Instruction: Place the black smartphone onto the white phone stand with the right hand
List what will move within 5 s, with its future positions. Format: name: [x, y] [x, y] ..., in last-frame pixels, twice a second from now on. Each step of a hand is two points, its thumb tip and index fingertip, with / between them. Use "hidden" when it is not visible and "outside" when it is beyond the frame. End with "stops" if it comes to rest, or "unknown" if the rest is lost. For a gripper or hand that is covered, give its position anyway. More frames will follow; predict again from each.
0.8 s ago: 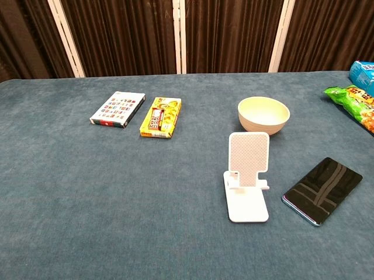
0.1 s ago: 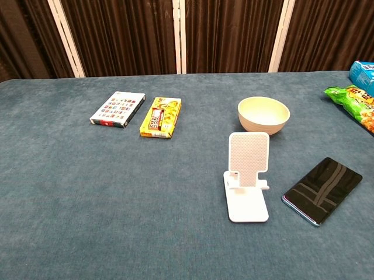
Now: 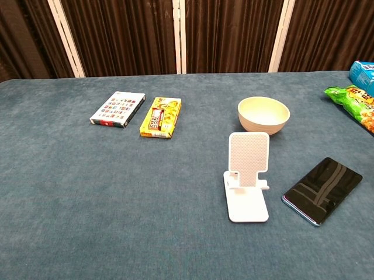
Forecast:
black smartphone: [322, 191] [322, 191] [322, 191] [322, 191] [322, 190] [332, 178] [345, 145] [315, 107] [268, 119] [254, 127] [250, 133]
right robot hand: outside [373, 184]/[319, 149] [373, 198]/[297, 168] [365, 202]/[293, 174] [354, 201]/[291, 180] [358, 182]/[305, 166] [370, 149]/[316, 134] [337, 125]/[287, 108] [289, 139]/[239, 132] [276, 147]/[226, 143] [273, 153]/[223, 150]

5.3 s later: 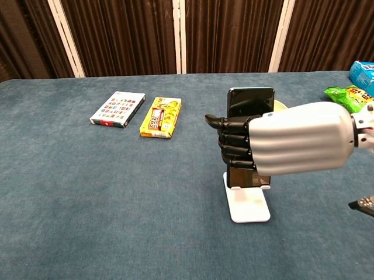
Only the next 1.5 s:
right robot hand: [273, 159]/[223, 155] [277, 161]/[222, 159] [286, 154]/[223, 152] [295, 143]/[230, 135]

